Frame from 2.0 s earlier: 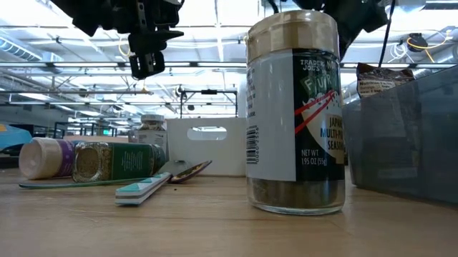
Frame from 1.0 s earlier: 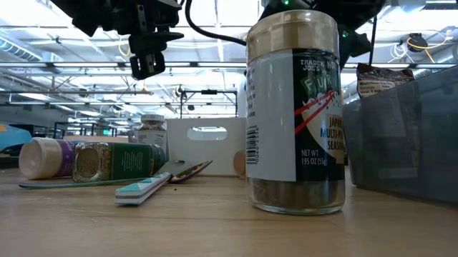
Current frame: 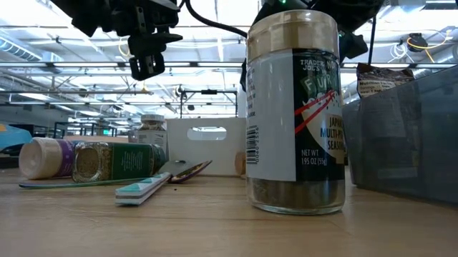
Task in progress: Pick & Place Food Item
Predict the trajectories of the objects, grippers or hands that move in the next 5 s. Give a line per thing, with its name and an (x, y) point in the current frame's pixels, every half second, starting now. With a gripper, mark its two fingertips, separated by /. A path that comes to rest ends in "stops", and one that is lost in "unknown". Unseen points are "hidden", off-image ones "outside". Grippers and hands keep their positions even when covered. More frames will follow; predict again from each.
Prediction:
small glass spice jar with copper lid: (253, 163) (254, 163) (255, 163) hidden hidden (261, 40) (260, 33) stops
robot's left gripper: (178, 37)/(174, 11) (178, 37)/(174, 11) (178, 37)/(174, 11) (178, 37)/(174, 11) (179, 37)/(176, 11) (215, 25)/(216, 6) (226, 34)/(227, 17) (240, 40)/(239, 19) (250, 48)/(260, 16) (249, 47)/(258, 22) (249, 46)/(258, 22)
robot's right gripper: (250, 167)/(258, 169) (257, 170)/(259, 170) (263, 172)/(264, 173) (278, 182)/(277, 179) (266, 146)/(267, 148) (261, 53)/(264, 61) (248, 42)/(251, 49) (252, 46)/(254, 52) (254, 50)/(255, 57) (252, 49)/(254, 55) (249, 50)/(251, 55)

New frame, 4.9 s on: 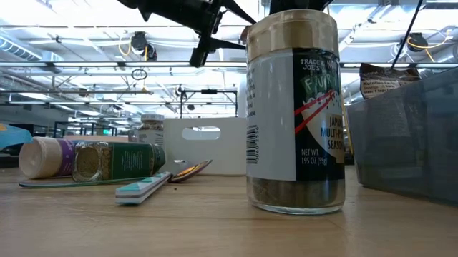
small glass spice jar with copper lid: (258, 36) (258, 36) (258, 36) (257, 35) (254, 35) (254, 28) (255, 15) (257, 3) hidden hidden hidden
robot's left gripper: (250, 45)/(258, 22) (250, 45)/(257, 23) (250, 43)/(257, 24) (250, 44)/(257, 24) (250, 44)/(256, 25) (235, 28)/(239, 13) outside outside outside outside outside
robot's right gripper: (249, 50)/(251, 55) (247, 49)/(250, 54) (246, 47)/(249, 53) (246, 47)/(249, 53) (243, 41)/(247, 49) (264, 20)/(267, 32) outside outside/(266, 16) outside/(253, 4) outside outside

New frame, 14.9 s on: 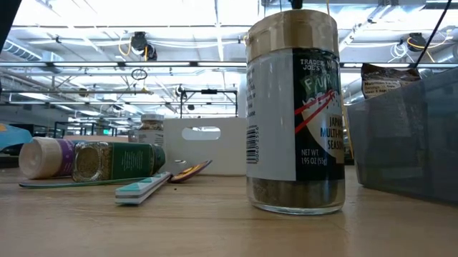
robot's left gripper: outside outside outside outside outside outside outside outside (216, 16)/(213, 14) (217, 19)/(214, 18) (217, 22)/(213, 22)
robot's right gripper: outside outside outside outside outside outside outside outside/(241, 3) outside/(224, 18) outside/(216, 25) outside/(216, 29)

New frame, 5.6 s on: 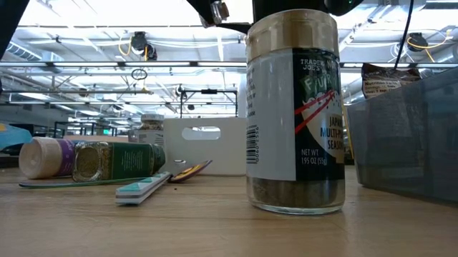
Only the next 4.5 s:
small glass spice jar with copper lid: (214, 13) (218, 16) (222, 20) (226, 24) (289, 8) (377, 0) (423, 6) (445, 28) (448, 55) hidden
robot's left gripper: (217, 23)/(213, 24) (217, 24)/(213, 24) (223, 18)/(220, 19) outside outside outside outside (263, 4)/outside outside outside
robot's right gripper: (213, 6)/(215, 26) (213, 10)/(216, 27) (213, 8)/(215, 26) (227, 17)/(229, 35) outside/(287, 17) outside/(374, 3) outside outside/(434, 21) outside/(433, 92) outside/(442, 127)

